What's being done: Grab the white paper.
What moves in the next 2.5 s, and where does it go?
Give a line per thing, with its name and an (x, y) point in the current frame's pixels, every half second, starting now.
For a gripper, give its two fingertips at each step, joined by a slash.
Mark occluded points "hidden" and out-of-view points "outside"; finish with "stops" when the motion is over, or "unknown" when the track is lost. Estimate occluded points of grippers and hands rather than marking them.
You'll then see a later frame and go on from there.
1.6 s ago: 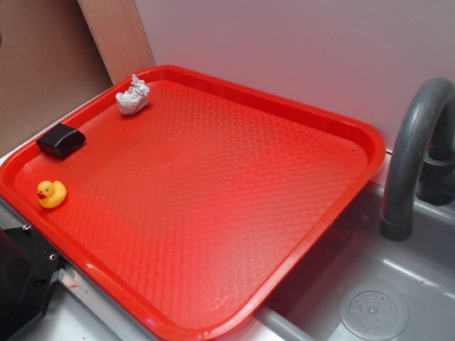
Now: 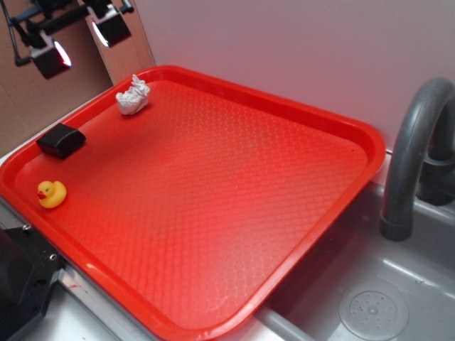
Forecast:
crumpled white paper: (133, 98) (133, 98) (133, 98) (139, 95) (143, 75) (146, 50)
black robot gripper: (63, 71)/(113, 45) (101, 91)/(139, 65) (108, 97)/(144, 75) (117, 109)/(153, 90) (123, 92)/(158, 74) (125, 67)/(159, 50)

